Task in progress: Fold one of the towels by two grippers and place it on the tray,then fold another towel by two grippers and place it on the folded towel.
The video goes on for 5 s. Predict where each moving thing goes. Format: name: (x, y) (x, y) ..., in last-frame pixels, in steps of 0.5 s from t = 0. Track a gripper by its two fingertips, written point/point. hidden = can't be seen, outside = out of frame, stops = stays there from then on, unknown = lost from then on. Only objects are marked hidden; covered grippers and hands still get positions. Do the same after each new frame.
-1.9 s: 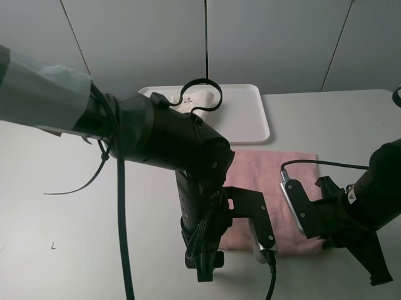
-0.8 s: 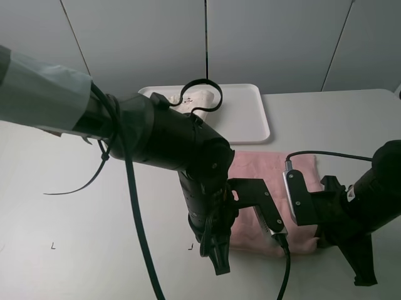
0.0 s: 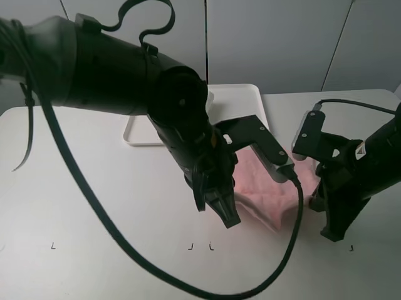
pink towel: (263, 185) (262, 171) stops
left gripper: (233, 225)/(231, 221) (222, 181)/(220, 177) (224, 173)/(222, 170) (227, 165)/(225, 160) (217, 156)/(201, 140) (211, 159)/(178, 146) (213, 168)/(179, 159) (211, 172)/(177, 162) (210, 175)/(176, 165) stops
right gripper: (311, 206)/(331, 238) (302, 169)/(307, 194) (296, 171)/(299, 182) (289, 166)/(294, 173) (291, 160)/(304, 164) (293, 158)/(317, 153) (295, 160)/(341, 153) (293, 165)/(337, 157) (291, 160)/(333, 154) (300, 162)/(343, 159) (296, 165)/(339, 163)

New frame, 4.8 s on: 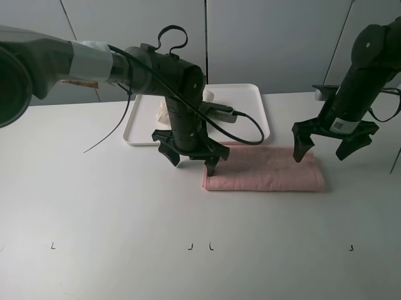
pink towel: (264, 168) (263, 169) (263, 169) (263, 169) (263, 169) (260, 167) (250, 163) (237, 166) (232, 167) stops
left gripper: (209, 176)/(175, 166) (209, 176)/(175, 166) (209, 176)/(175, 166) (209, 176)/(175, 166) (209, 176)/(175, 166) (209, 176)/(175, 166) (208, 177)/(175, 166) (207, 177)/(174, 166) (207, 177)/(173, 167) (206, 179)/(172, 167) (202, 150)/(168, 140)
right gripper: (298, 162)/(340, 159) (294, 170)/(336, 168) (295, 176)/(330, 174) (300, 176)/(323, 173) (304, 175)/(317, 169) (298, 166)/(309, 160) (276, 152)/(287, 148) (254, 154)/(267, 153) (240, 155)/(253, 157) (229, 164)/(241, 166) (226, 161)/(241, 168)

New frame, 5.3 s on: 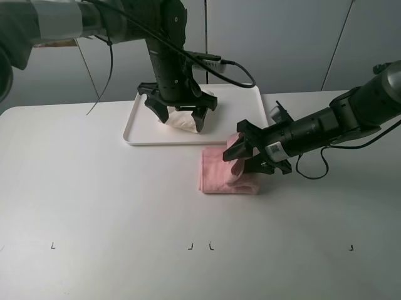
pink towel: (229, 169) (229, 165) (229, 164) (229, 164) (228, 164) (227, 161) (234, 126) (213, 78) (159, 64) (163, 87) (176, 98)
left gripper: (199, 131)/(165, 122) (195, 113)/(161, 104) (195, 112)/(161, 103) (195, 112)/(162, 103) (195, 113)/(162, 103) (196, 114)/(163, 103) (188, 116)/(154, 105) (168, 122)/(133, 112) (152, 131)/(117, 121) (152, 132)/(116, 122) (151, 134)/(115, 123)
right gripper: (224, 158)/(241, 169) (214, 136)/(234, 156) (221, 137)/(247, 158) (234, 154)/(262, 170) (238, 163)/(258, 172) (242, 161)/(255, 163) (247, 120)/(260, 122) (226, 69)/(239, 71) (171, 54)/(186, 59) (173, 78)/(187, 83) (179, 86)/(200, 97)

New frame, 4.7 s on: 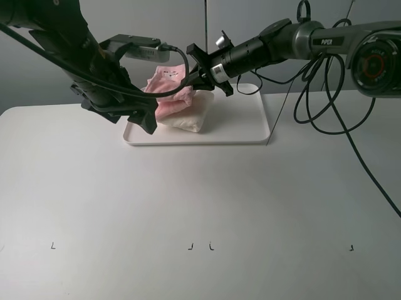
pink towel: (169, 92) (181, 103) stops
left gripper: (151, 133)/(115, 122) (150, 135)/(115, 123) (141, 109)/(102, 96) (20, 106)/(4, 94) outside outside outside outside outside outside outside
right gripper: (180, 83)/(194, 87) (177, 88)/(205, 105) (214, 62)/(251, 61) (269, 97)/(313, 88) (330, 145)/(383, 154) outside outside outside outside outside outside

